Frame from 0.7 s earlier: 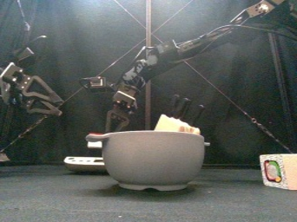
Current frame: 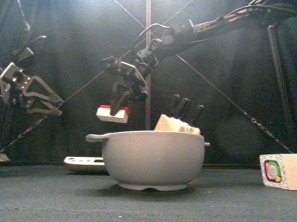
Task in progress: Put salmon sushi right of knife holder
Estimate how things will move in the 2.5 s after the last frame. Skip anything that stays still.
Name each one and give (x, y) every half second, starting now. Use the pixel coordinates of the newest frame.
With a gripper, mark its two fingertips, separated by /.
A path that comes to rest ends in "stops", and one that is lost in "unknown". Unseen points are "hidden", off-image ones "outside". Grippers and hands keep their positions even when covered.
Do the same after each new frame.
salmon sushi toy: (113, 114) (154, 109) (194, 105) (231, 126) (242, 143) (238, 154)
robot's right gripper: (119, 102)/(128, 109) (154, 85)/(164, 96) (198, 98)/(212, 107) (230, 129)/(249, 134) (227, 141)/(248, 145) (225, 159)/(246, 160)

